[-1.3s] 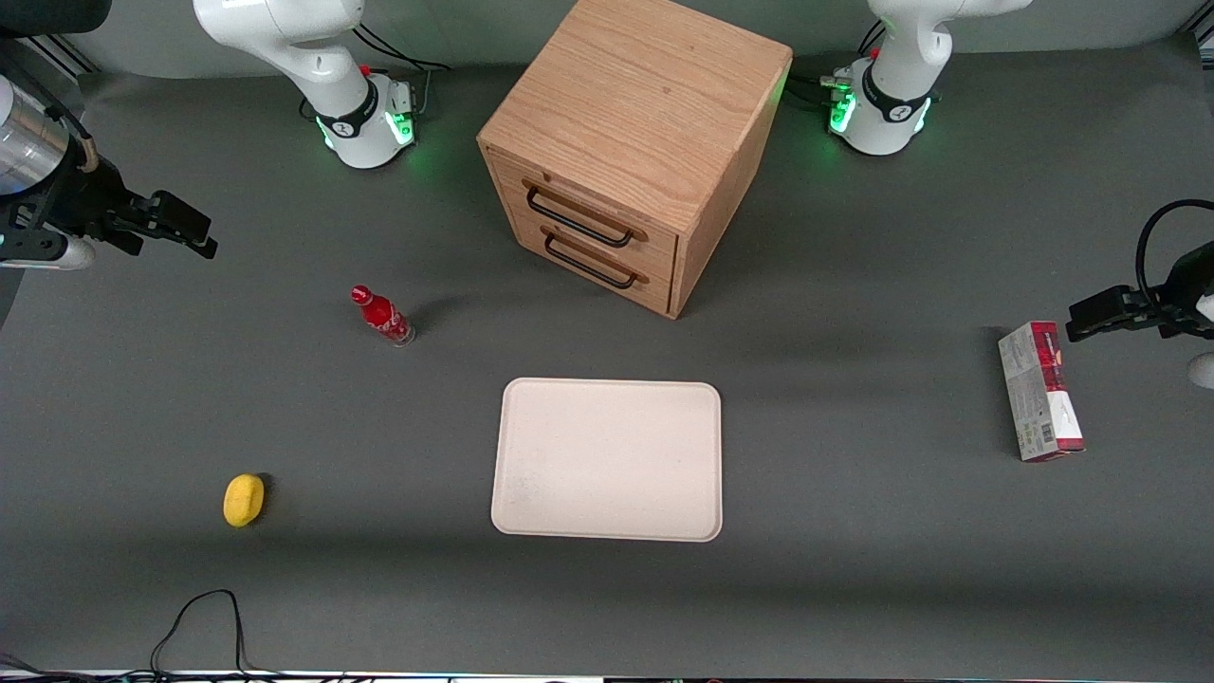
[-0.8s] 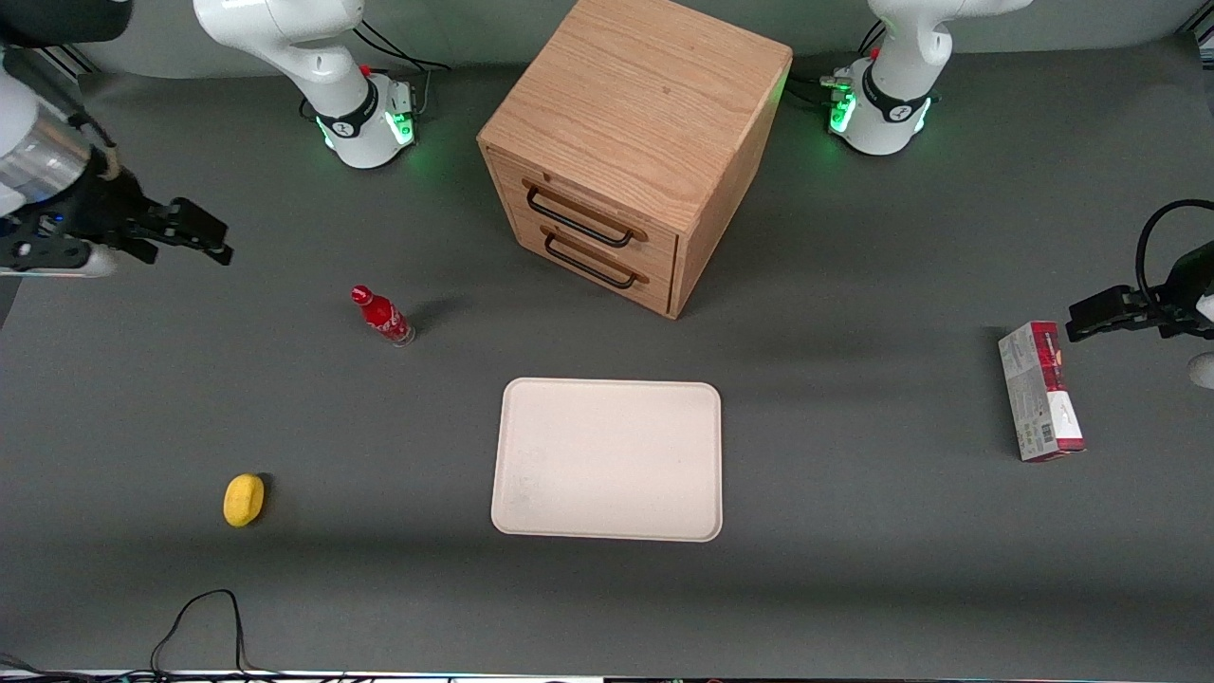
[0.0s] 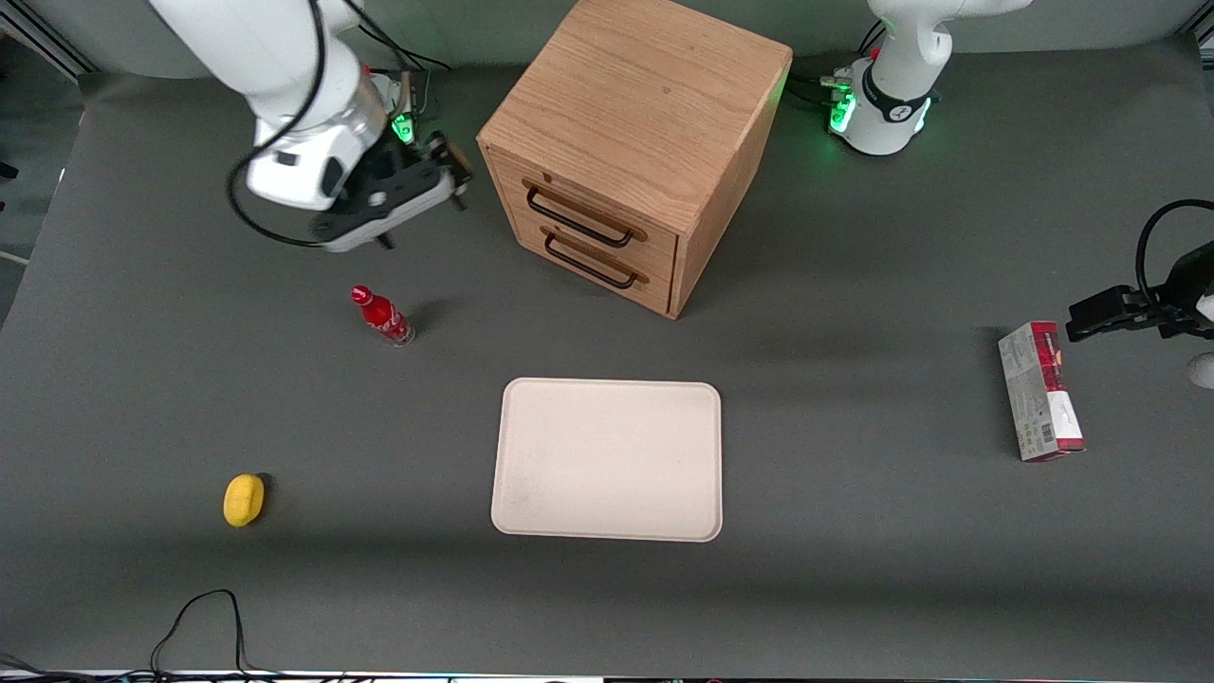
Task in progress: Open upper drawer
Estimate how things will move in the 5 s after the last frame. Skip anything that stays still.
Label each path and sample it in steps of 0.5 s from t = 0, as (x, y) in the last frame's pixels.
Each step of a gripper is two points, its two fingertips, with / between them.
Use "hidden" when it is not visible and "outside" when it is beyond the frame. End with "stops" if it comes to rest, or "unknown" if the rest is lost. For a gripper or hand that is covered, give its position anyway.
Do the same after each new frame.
wooden upper drawer with black handle: (616, 161) (616, 161) (616, 161) (616, 161) (616, 161) (597, 194) (561, 254) (546, 277) stops
gripper: (390, 242)/(457, 207) (512, 212)/(554, 154) (536, 240)/(565, 183) (542, 260)/(569, 206) (546, 270)/(573, 218) (523, 311)/(549, 258) (471, 396)/(499, 342) (464, 414)/(493, 358) (327, 446)/(378, 385) (187, 420)/(258, 385) (144, 306)/(212, 299)

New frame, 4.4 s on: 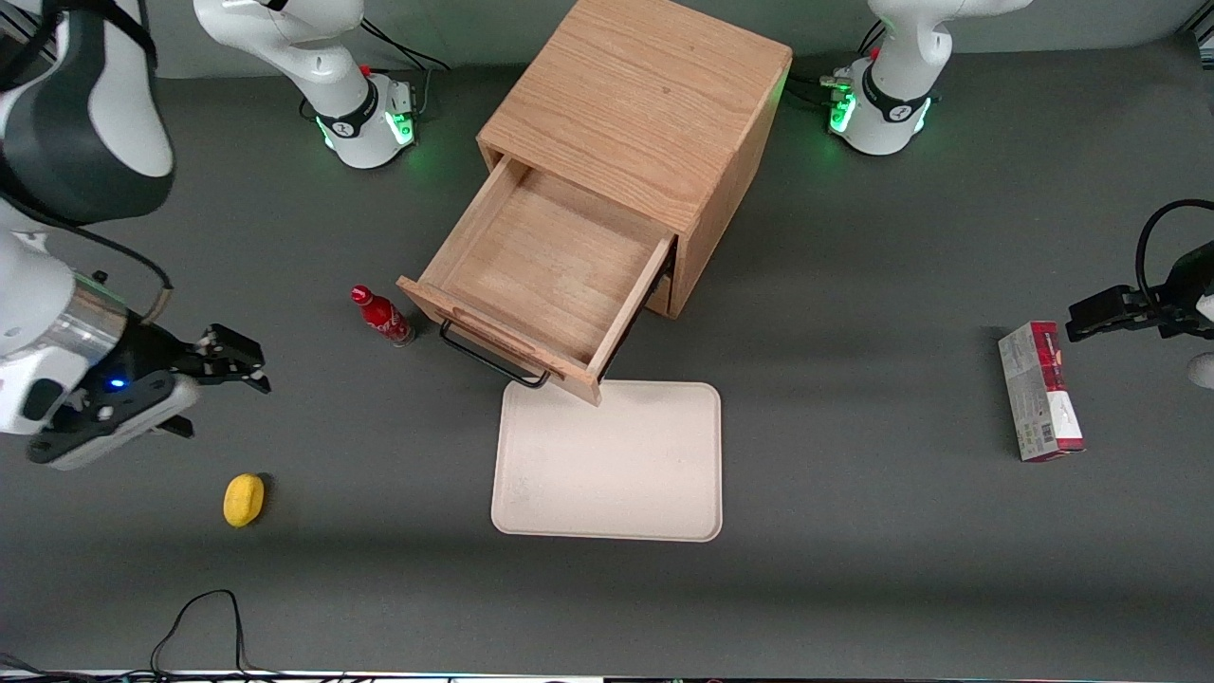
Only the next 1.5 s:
gripper: (196, 429)/(267, 389) (144, 317)/(213, 309) (140, 251)/(207, 249) (138, 255)/(209, 254)

